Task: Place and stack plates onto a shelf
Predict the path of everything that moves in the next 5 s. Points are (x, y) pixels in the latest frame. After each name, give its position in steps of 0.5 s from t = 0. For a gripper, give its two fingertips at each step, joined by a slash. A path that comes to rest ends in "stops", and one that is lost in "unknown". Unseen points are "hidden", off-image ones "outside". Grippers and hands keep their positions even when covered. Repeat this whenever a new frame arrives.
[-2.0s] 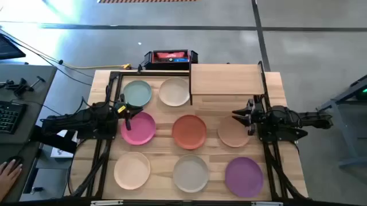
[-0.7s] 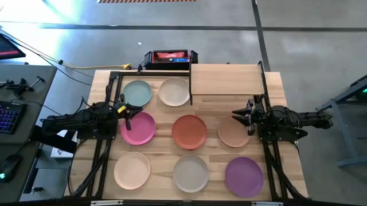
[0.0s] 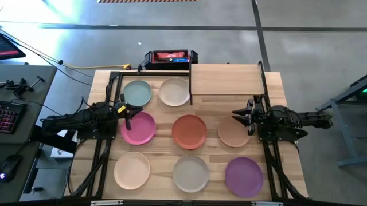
robot's left gripper: (143, 108)/(143, 109) (143, 107)/(143, 108) (141, 102)/(141, 103) (138, 97)/(138, 98) (136, 95)/(137, 96) (128, 88)/(128, 88) (132, 82)/(132, 82) (140, 83)/(140, 84) (149, 93)/(149, 94) (156, 100)/(157, 101) (158, 101)/(158, 101)
robot's right gripper: (232, 116)/(232, 113) (232, 116)/(232, 112) (232, 116)/(232, 113) (232, 116)/(232, 113) (232, 115)/(232, 111) (241, 107)/(240, 103) (254, 99)/(253, 94) (235, 103)/(235, 98) (213, 117)/(213, 112) (202, 123)/(202, 118) (201, 128)/(200, 124)

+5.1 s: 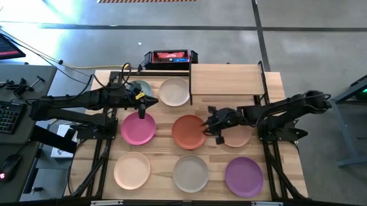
terracotta red plate: (189, 132) (189, 132) (189, 132) (190, 131) (190, 130) (191, 129) (193, 129) (195, 126) (209, 101) (228, 80) (242, 74)
robot's right gripper: (201, 132)/(200, 128) (202, 142)/(200, 138) (203, 146)/(201, 143) (201, 147)/(199, 144) (201, 146)/(199, 142) (200, 144)/(199, 144) (200, 142)/(200, 142) (204, 140)/(204, 140) (213, 113)/(213, 113) (224, 96)/(224, 96) (232, 87)/(232, 87)

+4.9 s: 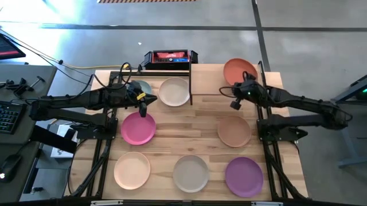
robot's left gripper: (157, 97)/(157, 98) (157, 97)/(157, 98) (157, 96)/(157, 97) (157, 96)/(157, 97) (157, 96)/(157, 97) (157, 96)/(157, 97) (157, 96)/(157, 97) (155, 105)/(155, 106) (157, 118)/(158, 118) (157, 127)/(157, 127) (154, 131)/(155, 131)
robot's right gripper: (231, 87)/(231, 87) (235, 88)/(235, 88) (234, 89)/(234, 89) (234, 89)/(234, 89) (234, 89)/(234, 89) (234, 90)/(234, 89) (233, 91)/(235, 88) (229, 93)/(230, 89) (226, 97)/(228, 94) (223, 101)/(224, 98) (220, 103)/(221, 100)

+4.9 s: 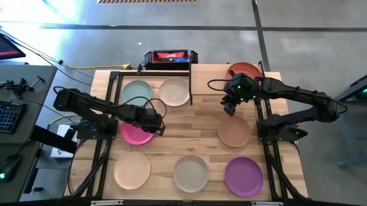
bright pink plate: (138, 128) (138, 128) (138, 128) (139, 127) (139, 126) (144, 127) (150, 129) (156, 131) (161, 133) (165, 134) (170, 134)
robot's left gripper: (154, 130)/(155, 130) (153, 134)/(154, 135) (153, 133)/(154, 134) (153, 135)/(154, 136) (153, 137)/(153, 137) (155, 139)/(155, 139) (157, 141)/(157, 141) (156, 145)/(156, 145) stops
robot's right gripper: (220, 103)/(222, 100) (220, 103)/(222, 100) (220, 103)/(222, 100) (220, 103)/(222, 100) (220, 103)/(222, 100) (220, 103)/(221, 100) (218, 104)/(220, 102) (215, 107)/(217, 106) (215, 110)/(217, 109) (206, 119)/(209, 118) (195, 128)/(198, 127)

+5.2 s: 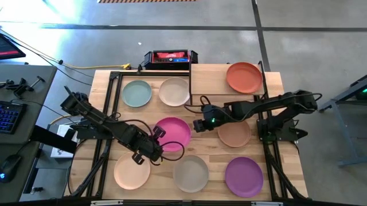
bright pink plate: (172, 134) (174, 130) (177, 127) (178, 126) (179, 126) (180, 126) (181, 127) (185, 131) (194, 122) (210, 101) (226, 84)
robot's left gripper: (158, 146)/(158, 146) (160, 141)/(160, 141) (163, 137)/(163, 137) (164, 137)/(164, 137) (166, 138)/(166, 138) (167, 137)/(167, 137) (167, 135)/(166, 139) (165, 139)/(164, 144) (161, 126)/(161, 131) (161, 112)/(161, 116) (160, 100)/(160, 104)
robot's right gripper: (194, 128)/(196, 128) (193, 126)/(195, 126) (193, 125)/(196, 125) (195, 125)/(197, 124) (197, 124)/(197, 124) (197, 124)/(197, 124) (197, 124)/(197, 124) (200, 124)/(200, 124) (210, 115)/(210, 115) (228, 97)/(228, 97) (245, 83)/(245, 83)

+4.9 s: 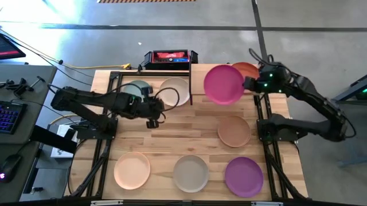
bright pink plate: (224, 85) (233, 79) (240, 77) (245, 74) stops
robot's left gripper: (160, 102)/(161, 106) (156, 94)/(157, 98) (154, 90)/(155, 94) (152, 86)/(153, 90) (151, 84)/(152, 88) (151, 84)/(152, 88) (151, 84)/(152, 88) (152, 87)/(153, 91) (152, 92)/(153, 96) (164, 93)/(164, 97) (168, 101)/(167, 105)
robot's right gripper: (243, 84)/(243, 84) (251, 80)/(251, 80) (257, 81)/(257, 81) (263, 80)/(263, 80) (263, 80)/(263, 80) (262, 80)/(262, 80) (260, 78)/(263, 80) (254, 81)/(256, 83) (242, 93)/(244, 93) (235, 102)/(237, 101) (235, 105)/(236, 105)

